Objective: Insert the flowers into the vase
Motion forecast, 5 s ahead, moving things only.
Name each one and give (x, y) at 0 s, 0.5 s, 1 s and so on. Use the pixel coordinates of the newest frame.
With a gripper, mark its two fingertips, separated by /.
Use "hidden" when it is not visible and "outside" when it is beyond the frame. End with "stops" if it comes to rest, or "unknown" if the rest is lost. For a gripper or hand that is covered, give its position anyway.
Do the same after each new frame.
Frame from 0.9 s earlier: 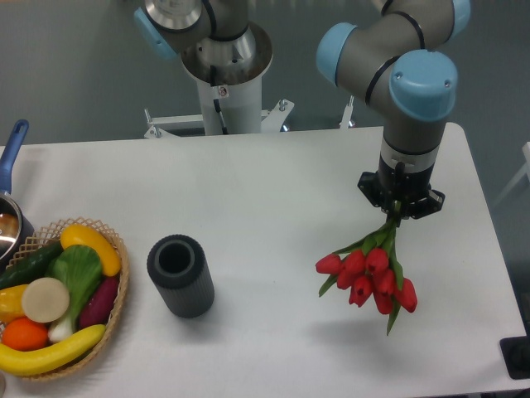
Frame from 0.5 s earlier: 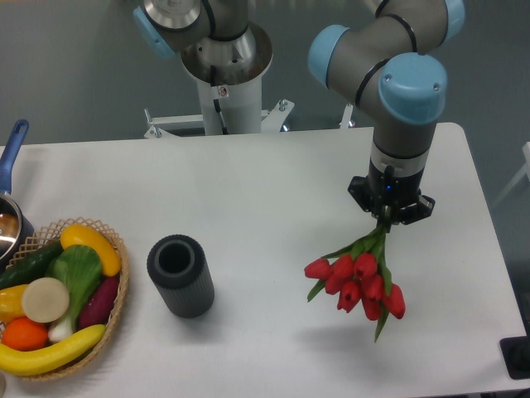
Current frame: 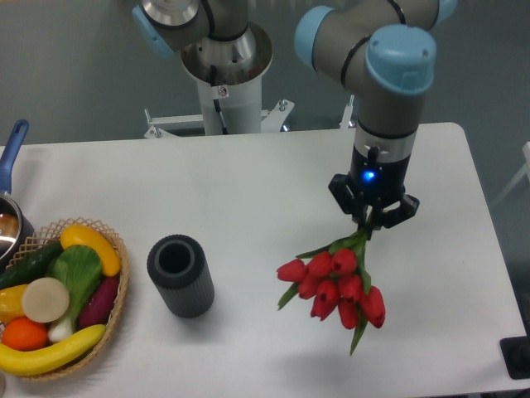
red tulip bouquet: (338, 281) (281, 253) (225, 224) (180, 208) (144, 203) (130, 208) (134, 221) (139, 235) (144, 254) (147, 258) (150, 261)
gripper: (368, 230)/(365, 229) (311, 262)/(308, 260) (251, 246)/(248, 243) (188, 228)/(185, 224) (157, 228)/(153, 223) (154, 232)/(150, 226) (157, 239)/(152, 232) (165, 254)/(157, 243) (173, 259)/(159, 238) (183, 269)/(163, 240) (214, 262)/(179, 219)

